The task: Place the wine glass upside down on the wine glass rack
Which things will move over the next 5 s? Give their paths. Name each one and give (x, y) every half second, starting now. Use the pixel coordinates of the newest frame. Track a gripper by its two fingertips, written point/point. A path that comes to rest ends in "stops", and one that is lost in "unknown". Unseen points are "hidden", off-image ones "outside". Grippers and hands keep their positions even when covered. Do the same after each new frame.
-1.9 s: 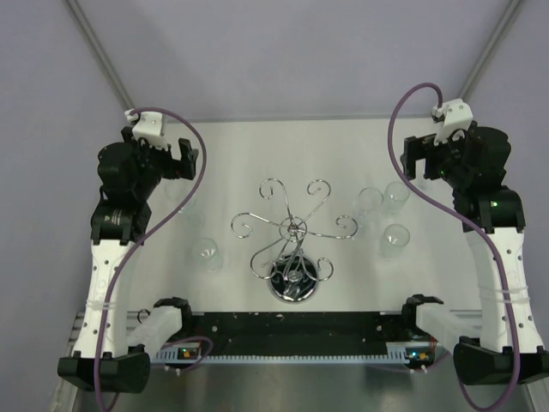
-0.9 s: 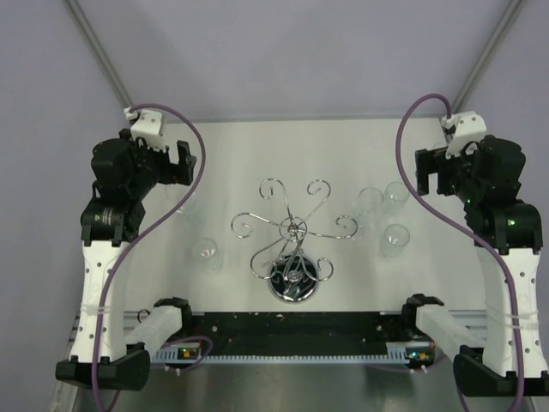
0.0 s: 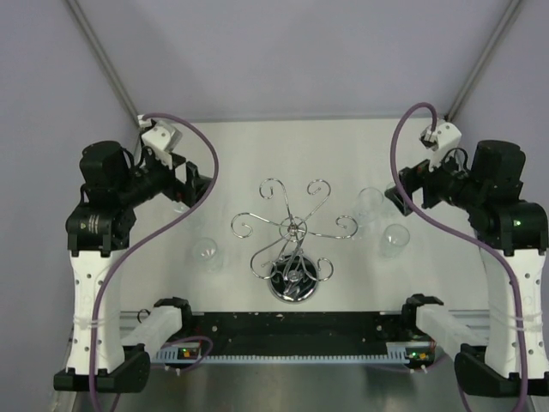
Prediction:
chrome wine glass rack: (293, 244) (293, 244) (293, 244) (293, 244) (293, 244) (293, 244) (293, 244) (293, 243) (293, 239) (295, 228) (296, 214)
robot's left gripper: (185, 158)/(213, 179) (192, 151)/(218, 171) (188, 148)/(216, 165) (187, 149)/(215, 167) (188, 150)/(216, 168) (187, 151)/(215, 168) stops
robot's right gripper: (386, 191)/(413, 173) (344, 192)/(358, 162) (298, 230)/(302, 193) (296, 224)/(303, 190) (297, 219)/(304, 192) (298, 243)/(300, 209) (293, 239)/(294, 204) (287, 231)/(288, 215) (288, 225)/(288, 214) (289, 209)/(291, 199) (290, 198)/(290, 198)

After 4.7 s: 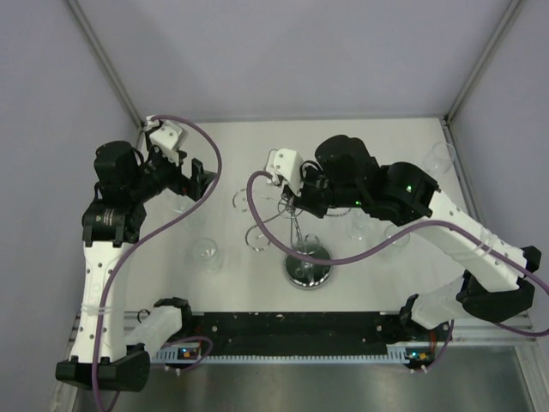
chrome wine glass rack: (297, 221) (296, 208) (294, 195) (292, 180) (284, 160) (289, 159) (293, 159) (296, 161) stops
robot's left gripper: (186, 153)/(214, 172) (186, 154)/(214, 173) (185, 153)/(214, 172) (186, 152)/(214, 171) (185, 152)/(214, 171) (186, 152)/(214, 171) (186, 153)/(214, 172) (185, 153)/(214, 172) (186, 153)/(214, 173) (167, 159)/(199, 173) (146, 174)/(180, 181)
robot's right gripper: (289, 200)/(289, 200) (291, 196)/(291, 196) (297, 180)/(297, 180) (287, 148)/(287, 148) (281, 136)/(281, 136) (284, 132)/(284, 132) (292, 131)/(292, 131) (299, 133)/(299, 133) (305, 132)/(312, 125) (309, 141)/(332, 119) (331, 145)/(359, 122)

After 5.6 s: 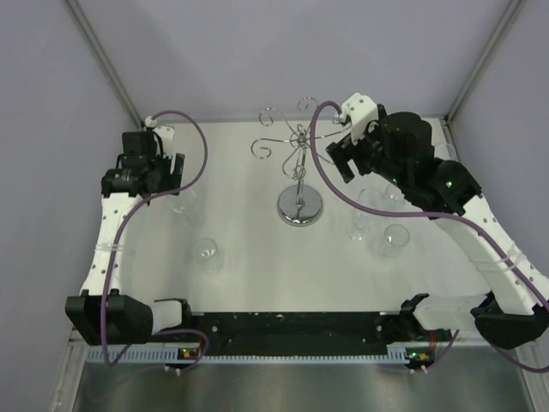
clear wine glass: (184, 205) (184, 205) (186, 197) (189, 189) (184, 158) (193, 129) (211, 108) (221, 104) (224, 107) (226, 109) (232, 114)
robot's left gripper: (145, 180)/(173, 184) (156, 187)/(173, 190) (166, 190)/(170, 190) (167, 184)/(167, 184) (152, 142)/(153, 142) (155, 113)/(155, 113) (166, 91)/(166, 91) (174, 94)/(174, 94) (177, 99)/(177, 99) (179, 99)/(179, 99) (187, 106)/(187, 106)
robot's right gripper: (334, 156)/(361, 133) (335, 156)/(361, 134) (337, 158)/(364, 136) (338, 157)/(365, 134) (323, 152)/(347, 126) (288, 140)/(305, 115) (265, 127)/(280, 109) (261, 114)/(274, 100) (260, 111)/(270, 103) (265, 107)/(268, 105) (271, 107)/(274, 105)

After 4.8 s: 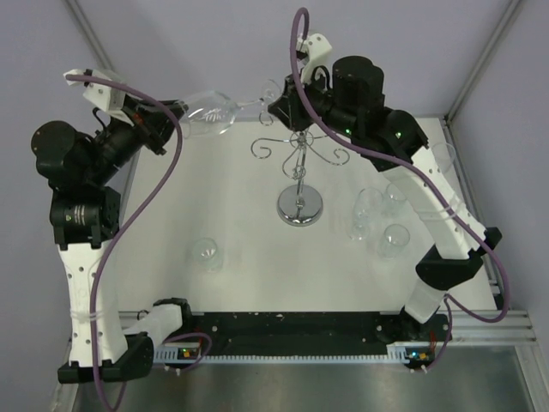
clear wine glass: (228, 110) (241, 116) (255, 105) (270, 94) (278, 83) (280, 74) (280, 78) (281, 93) (278, 111) (282, 116) (286, 120)
robot's left gripper: (184, 103)/(184, 103) (202, 122)/(206, 126) (202, 122)/(219, 140) (195, 119)/(221, 143) (177, 115)/(209, 136) (177, 118)/(208, 138) (178, 118)/(209, 139) (178, 119)/(209, 140) (178, 123)/(209, 144) stops
robot's right gripper: (269, 108)/(271, 106) (281, 104)/(284, 103) (290, 98)/(292, 96) (305, 85)/(308, 84) (326, 62)/(328, 61) (320, 53)/(321, 52) (311, 55)/(312, 54) (303, 67)/(303, 66) (298, 82)/(298, 81) (300, 87)/(300, 86) (305, 91)/(306, 90)

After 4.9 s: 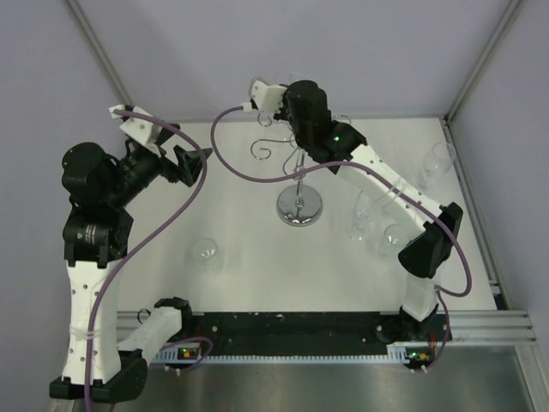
clear wine glass: (286, 119) (289, 122) (297, 121) (302, 125) (307, 123) (302, 118) (297, 113) (295, 114) (293, 119) (291, 122) (290, 125)
robot's right gripper: (305, 89)/(305, 89) (306, 94)/(306, 93) (312, 91)/(312, 91) (316, 97)/(316, 96) (324, 93)/(325, 92) (321, 85)/(322, 84) (317, 81)/(317, 81) (315, 84)/(315, 83) (308, 88)/(308, 88) (304, 92)/(304, 91) (303, 92)/(303, 91)

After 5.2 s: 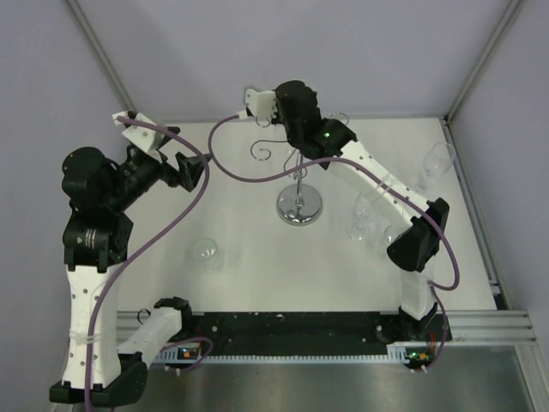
clear wine glass: (290, 125) (290, 128) (290, 128) (291, 128) (292, 129) (294, 130) (295, 130) (299, 130) (303, 127) stops
robot's right gripper: (302, 93)/(302, 92) (299, 93)/(299, 92) (299, 93)/(299, 93) (298, 95)/(298, 93) (297, 99)/(297, 96) (297, 101)/(297, 94) (297, 103)/(297, 92) (297, 106)/(298, 92) stops

